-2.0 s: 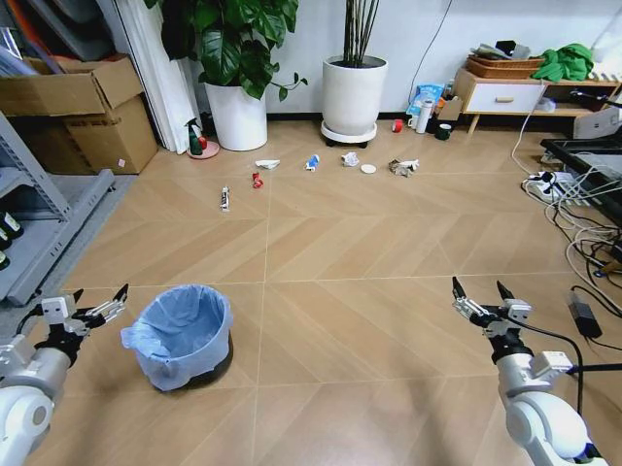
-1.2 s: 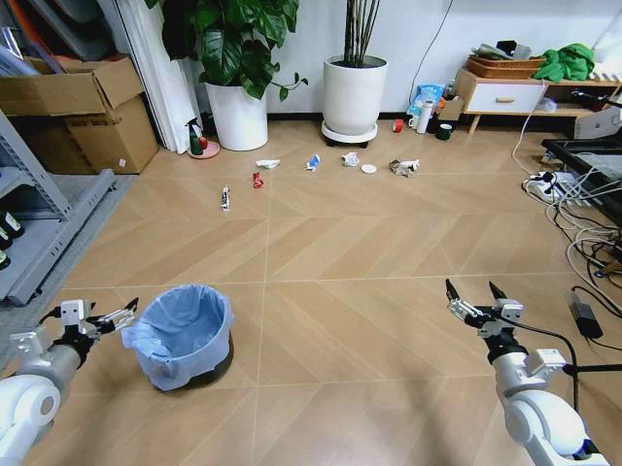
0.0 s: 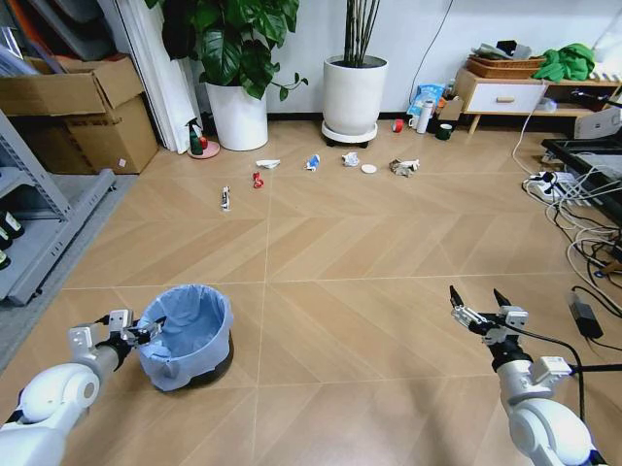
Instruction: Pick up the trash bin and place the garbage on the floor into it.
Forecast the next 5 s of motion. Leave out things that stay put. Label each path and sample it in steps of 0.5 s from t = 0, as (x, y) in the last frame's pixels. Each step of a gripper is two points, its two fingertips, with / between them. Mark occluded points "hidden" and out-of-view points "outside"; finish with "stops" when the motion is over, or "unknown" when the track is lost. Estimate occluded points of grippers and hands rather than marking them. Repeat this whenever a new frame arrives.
trash bin with blue liner: (184, 338) (185, 338) (165, 313) (150, 296) (159, 296) stops
long black and white wrapper: (224, 198) (224, 198) (224, 198) (225, 200) (224, 203) (225, 210) (230, 227) (237, 243) (248, 256) (261, 274) (273, 299)
crushed red can: (258, 180) (258, 180) (258, 180) (257, 181) (257, 184) (258, 190) (265, 205) (274, 219) (285, 229) (298, 244) (312, 264)
white tissue: (267, 164) (267, 164) (267, 164) (268, 165) (267, 168) (269, 172) (276, 184) (284, 196) (295, 205) (307, 216) (321, 232)
robot's left gripper: (143, 321)/(162, 319) (148, 322)/(149, 322) (118, 293)/(118, 293) (100, 285)/(101, 285) (110, 285)/(110, 285) stops
robot's right gripper: (491, 290)/(454, 288) (493, 290)/(455, 288) (501, 296)/(461, 293) (502, 297)/(462, 295) (506, 297)/(466, 296) (507, 297)/(466, 296) (508, 295)/(467, 295) stops

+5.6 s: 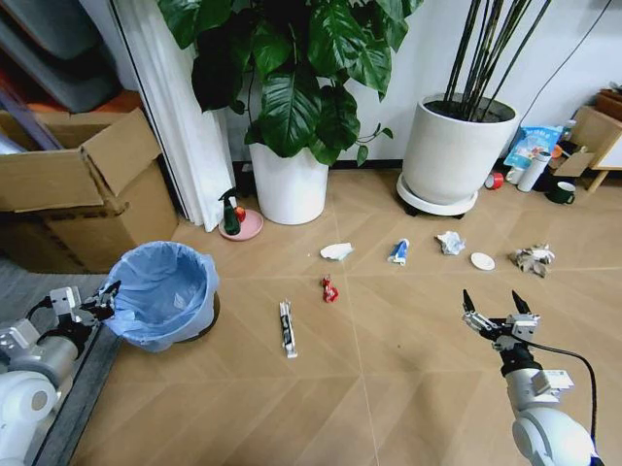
trash bin with blue liner: (161, 296) (162, 297) (162, 297) (166, 300) (161, 305) (160, 306) (162, 305) (162, 305) (169, 306) (178, 308) (193, 314)
long black and white wrapper: (288, 329) (294, 351) (299, 373) (299, 373) (299, 373) (299, 373) (299, 373) (299, 373) (299, 374) (307, 353) (275, 323)
crushed red can: (329, 288) (336, 306) (343, 324) stops
white tissue: (336, 251) (343, 265) (349, 278) stops
robot's left gripper: (114, 285)/(115, 285) (114, 285)/(114, 285) (115, 285)/(115, 285) (120, 287)/(120, 287) (115, 291)/(115, 291) (114, 292)/(114, 292) (116, 292)/(116, 292) (116, 291)/(116, 291) (121, 293)/(122, 293) (132, 292)/(132, 292) (160, 299)/(161, 299)
robot's right gripper: (509, 292)/(467, 292) (509, 291)/(467, 292) (439, 302)/(405, 306) (349, 338)/(320, 345) (322, 357)/(295, 366) (324, 373)/(297, 382) (308, 379)/(280, 389) (309, 383)/(284, 392) (305, 386)/(295, 389) (306, 369)/(306, 369) (306, 255)/(306, 255)

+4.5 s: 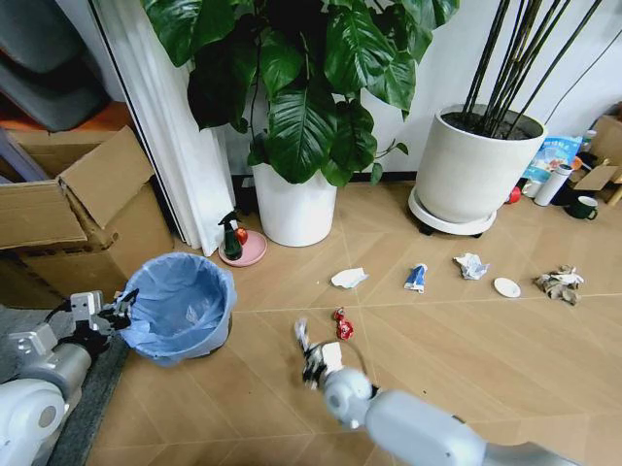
trash bin with blue liner: (178, 308) (193, 314) (209, 321) (221, 325) (215, 320) (210, 315) (208, 314) (205, 313) (202, 310) (204, 309) (207, 313)
long black and white wrapper: (307, 353) (275, 323) (242, 292) (216, 273) (216, 300) (217, 328) (216, 333) (215, 331) (213, 329) (214, 329) (218, 331)
robot's left gripper: (132, 292)/(132, 292) (160, 299)/(161, 299) (185, 306)/(185, 306) (185, 300)/(185, 300) (178, 295)/(179, 295) (168, 291)/(168, 291) (166, 292)/(166, 292) (163, 290)/(164, 290) (162, 288)/(162, 288) (163, 287)/(163, 287) (167, 290)/(167, 290)
robot's right gripper: (306, 369)/(306, 369) (306, 255)/(306, 255) (237, 271)/(237, 272) (233, 287)/(230, 293) (262, 262)/(244, 281) (367, 295)/(339, 301) (374, 316)/(348, 321) (365, 313)/(339, 318) (356, 317)/(331, 323) (350, 318)/(337, 321) (344, 320)/(344, 320)

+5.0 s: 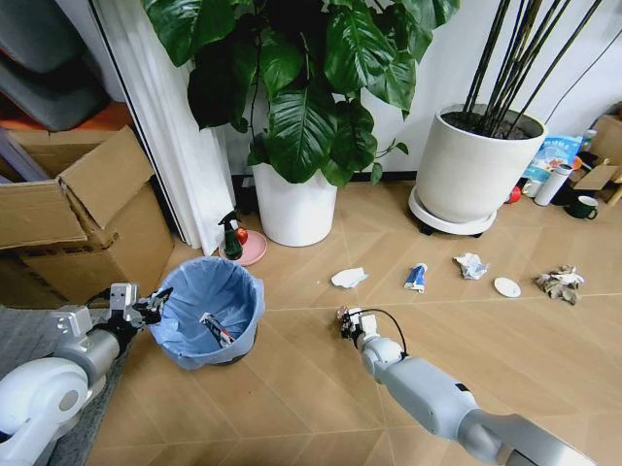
trash bin with blue liner: (207, 313) (207, 314) (215, 326) (208, 320) (201, 311) (204, 312) (212, 316) (219, 323) (214, 320) (210, 316) (209, 317)
long black and white wrapper: (218, 331) (216, 332) (223, 345) (217, 339) (212, 330) (215, 331) (222, 335) (228, 343) (224, 339) (220, 335) (219, 335)
crushed red can: (346, 321) (326, 272) (232, 244) (202, 274) (232, 287) (243, 290) (249, 294) (256, 305) (243, 312) (230, 320) (227, 323)
robot's left gripper: (167, 290)/(167, 290) (166, 292)/(166, 292) (177, 301)/(177, 301) (170, 296)/(170, 296) (162, 287)/(162, 287) (163, 288)/(163, 288) (171, 292)/(171, 292) (181, 298)/(181, 298) (186, 301)/(186, 301) (172, 295)/(172, 295) (168, 295)/(168, 295)
robot's right gripper: (344, 320)/(344, 320) (323, 271)/(323, 271) (229, 246)/(229, 246) (196, 281)/(196, 282) (245, 283)/(241, 300) (259, 267)/(251, 297) (279, 260)/(264, 285) (276, 255)/(260, 279) (324, 255)/(301, 269) (390, 275)/(364, 279) (409, 289)/(384, 289)

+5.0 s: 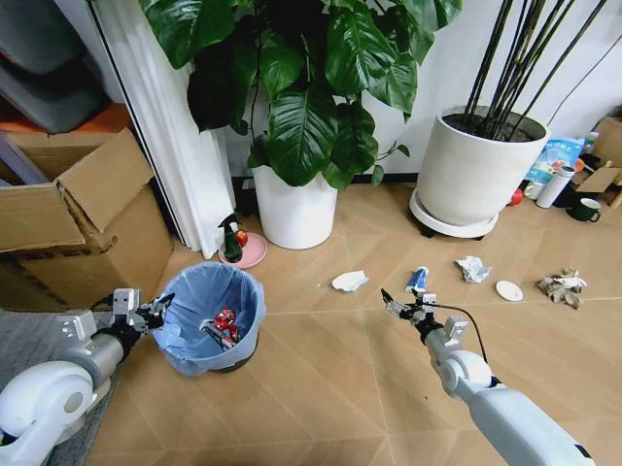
trash bin with blue liner: (209, 317) (211, 319) (210, 319) (209, 318) (208, 318) (205, 316) (203, 315) (202, 314) (203, 315) (209, 322) (217, 329)
long black and white wrapper: (219, 335) (220, 336) (219, 336) (218, 336) (216, 335) (214, 333) (213, 331) (212, 330) (213, 331) (219, 339) (225, 347)
crushed red can: (227, 323) (229, 325) (228, 325) (226, 325) (225, 324) (223, 321) (222, 320) (221, 319) (222, 320) (227, 328) (234, 335)
white tissue: (350, 281) (354, 304) (357, 320) (358, 326) (358, 326) (357, 326) (358, 327) (361, 329) (365, 323) (348, 293) (289, 265)
robot's left gripper: (168, 295)/(168, 295) (172, 298)/(172, 298) (171, 297)/(171, 297) (169, 298)/(169, 298) (167, 297)/(168, 297) (165, 295)/(165, 295) (162, 292)/(162, 292) (161, 292)/(161, 292) (162, 294)/(162, 294) (168, 299)/(168, 299) (180, 307)/(180, 307)
robot's right gripper: (409, 289)/(384, 289) (408, 291)/(382, 293) (396, 299)/(372, 305) (382, 322)/(358, 337) (374, 332)/(352, 348) (362, 325)/(341, 340) (352, 323)/(331, 335) (350, 334)/(341, 338) (356, 332)/(356, 332) (350, 304)/(350, 304) (277, 273)/(277, 273)

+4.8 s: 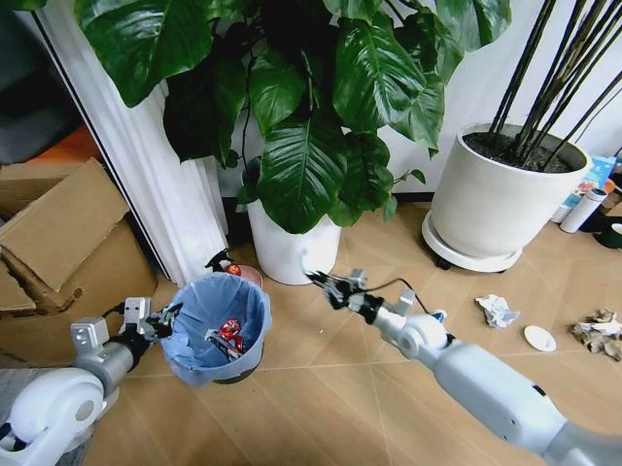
trash bin with blue liner: (216, 328) (219, 331) (220, 329) (221, 326) (222, 324) (224, 325) (225, 323) (224, 319) (221, 313) (222, 309) (226, 314)
long black and white wrapper: (224, 346) (227, 348) (229, 346) (232, 344) (234, 341) (235, 342) (234, 340) (233, 336) (233, 330) (234, 326) (237, 331)
crushed red can: (232, 334) (236, 336) (238, 335) (240, 332) (242, 330) (243, 330) (242, 330) (241, 326) (240, 319) (242, 317) (245, 322)
white tissue: (317, 261) (248, 271) (238, 274) (243, 276) (248, 278) (240, 256) (236, 256) (236, 276) (236, 296) (237, 315) (241, 319)
robot's left gripper: (177, 306)/(177, 306) (183, 307)/(184, 307) (185, 305)/(186, 305) (185, 302)/(185, 302) (185, 301)/(186, 301) (190, 301)/(190, 301) (189, 299)/(189, 299) (186, 297)/(186, 297) (182, 291)/(183, 291) (181, 287)/(181, 287) (189, 294)/(189, 294)
robot's right gripper: (309, 273)/(309, 274) (243, 288)/(243, 288) (222, 299)/(222, 299) (220, 298)/(220, 319) (242, 279)/(242, 319) (234, 270)/(235, 312) (233, 256)/(230, 300) (227, 273)/(226, 319) (246, 286)/(247, 330) (278, 281)/(277, 322) (400, 280)/(378, 299)

